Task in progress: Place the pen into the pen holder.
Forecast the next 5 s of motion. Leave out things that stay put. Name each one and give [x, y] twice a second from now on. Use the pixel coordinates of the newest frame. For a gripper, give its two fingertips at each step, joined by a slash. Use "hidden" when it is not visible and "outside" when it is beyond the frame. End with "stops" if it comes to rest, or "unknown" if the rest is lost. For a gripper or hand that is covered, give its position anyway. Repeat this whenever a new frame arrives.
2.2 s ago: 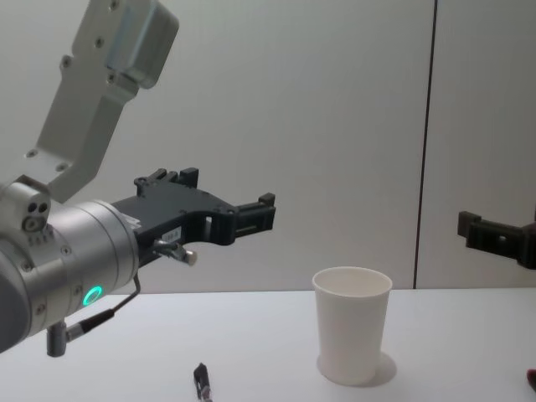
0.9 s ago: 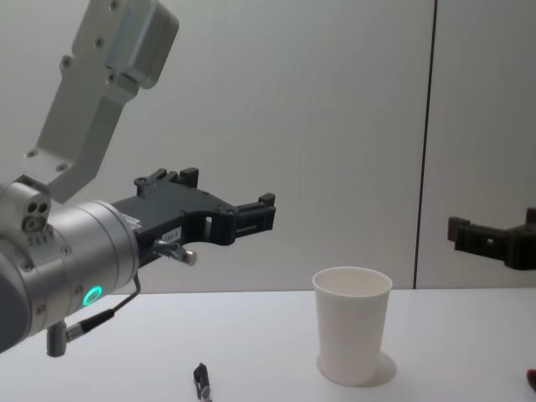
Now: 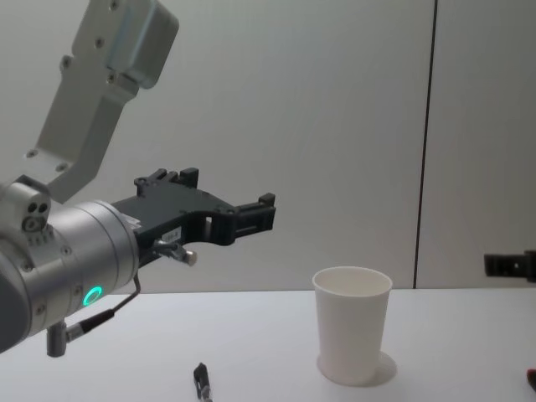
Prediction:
black marker with red ends: [534, 400] [534, 400] [534, 400] [534, 400] [534, 400] [534, 400] [534, 400] [534, 394] [534, 358] [522, 311] [487, 256]
right gripper: [490, 265]/[534, 260] [498, 296]/[534, 292] [505, 327]/[534, 325] [509, 352]/[534, 351] [506, 362]/[534, 362] [512, 373]/[534, 372] [523, 369]/[534, 368] [521, 361]/[534, 360] [512, 319]/[526, 319] [494, 265]/[509, 264] [460, 204]/[475, 202]

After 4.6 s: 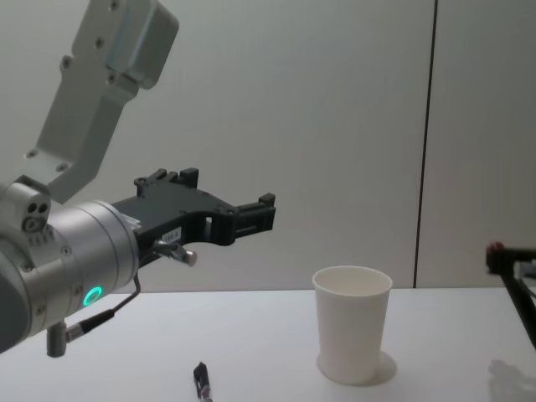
black marker with red ends: [520, 305] [482, 248] [429, 206] [388, 195] [370, 207] [363, 222] [355, 245] [340, 294] [346, 297] stops
right gripper: [492, 258]/[507, 256] [455, 196]/[470, 194] [406, 152]/[422, 150] [366, 142]/[383, 140] [348, 155]/[365, 153] [341, 170]/[358, 167] [335, 183]/[356, 180] [326, 196]/[366, 188] [325, 198]/[379, 188] [330, 200]/[396, 189] [363, 202]/[430, 191]

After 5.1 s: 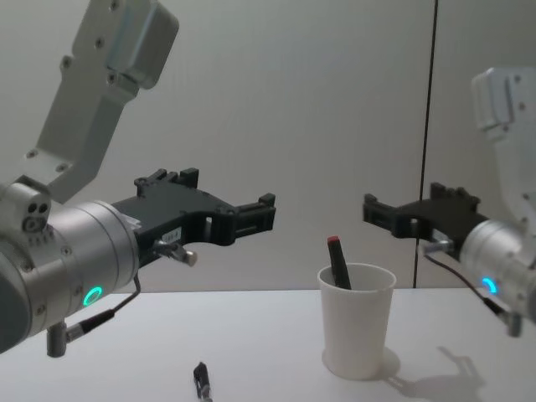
left gripper: [191, 175]/[268, 200] [191, 175]/[268, 200] [191, 175]/[268, 200] [191, 175]/[268, 200] [191, 175]/[268, 200] [191, 175]/[268, 200] [191, 175]/[268, 200] [184, 195]/[260, 218] [166, 244]/[242, 257] [162, 300]/[238, 308] [175, 340]/[250, 347]
right gripper: [369, 202]/[437, 191] [417, 222]/[486, 211] [465, 250]/[522, 243] [499, 267]/[534, 261] [514, 271]/[534, 266] [519, 271]/[534, 266] stops

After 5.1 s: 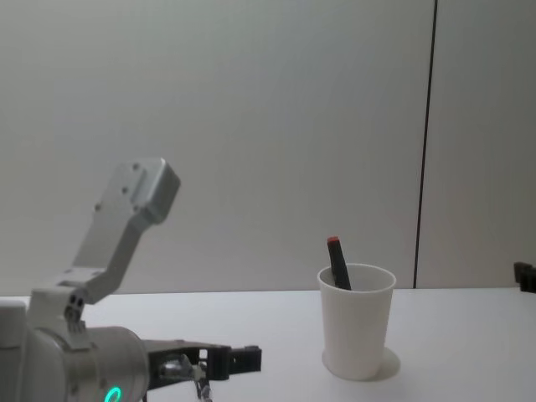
black and clear ballpoint pen: [206, 398] [206, 398] [206, 398] [206, 398] [203, 397] [208, 397] [203, 389] [204, 348] [232, 303] [266, 258] [308, 238]
left gripper: [178, 347]/[253, 353] [180, 376]/[253, 385] [173, 394]/[241, 400] [170, 400]/[234, 400] [188, 400]/[219, 400] [193, 400]/[207, 400] [190, 398]/[201, 400] [190, 355]/[203, 359] [215, 309]/[229, 315] [247, 265]/[260, 272] [285, 246]/[299, 254]

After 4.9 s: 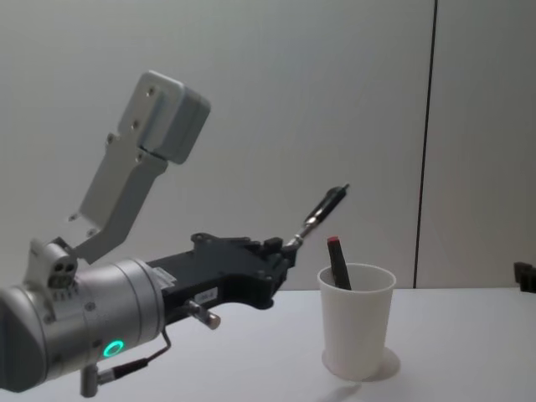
black and clear ballpoint pen: [298, 238] [347, 241] [382, 244] [396, 246] stops
left gripper: [276, 245]/[291, 253] [321, 250]/[334, 259] [353, 254]/[365, 264] [365, 256]/[379, 267] stops
right gripper: [520, 271]/[534, 266] [520, 271]/[534, 266] [519, 271]/[534, 266] [518, 269]/[534, 266] [515, 265]/[534, 267] [510, 271]/[534, 280] [499, 260]/[534, 281] [473, 244]/[507, 274] [447, 227]/[479, 267] [420, 210]/[450, 260] [414, 200]/[438, 252]

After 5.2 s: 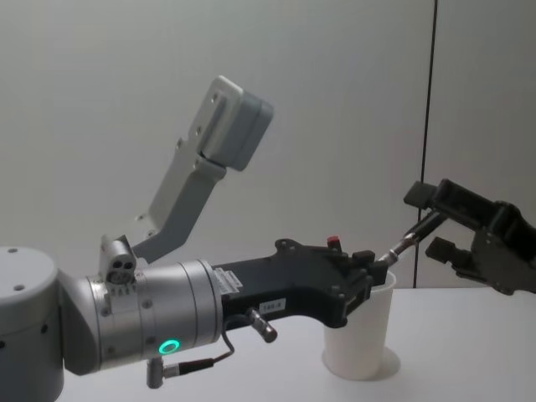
black marker with red ends: [347, 301] [347, 301] [347, 301] [347, 301] [347, 301] [347, 301] [347, 301] [347, 301] [347, 301] [349, 300] [358, 299]
black and clear ballpoint pen: [400, 247] [400, 247] [400, 247] [399, 243] [398, 234] [396, 225] [403, 196] [403, 196] [385, 210] [370, 245] [371, 310]
left gripper: [368, 257]/[382, 268] [368, 257]/[382, 268] [368, 257]/[382, 268] [365, 255]/[387, 272] [356, 249]/[398, 281] [348, 244]/[409, 290] stops
right gripper: [411, 196]/[433, 249] [418, 201]/[432, 234] [425, 205]/[431, 220] [423, 201]/[428, 211] [419, 189]/[426, 197] [415, 177]/[423, 183] [416, 147]/[425, 153] [411, 148]/[421, 152] [392, 165]/[403, 166] [373, 185]/[391, 186] [356, 192]/[404, 193]

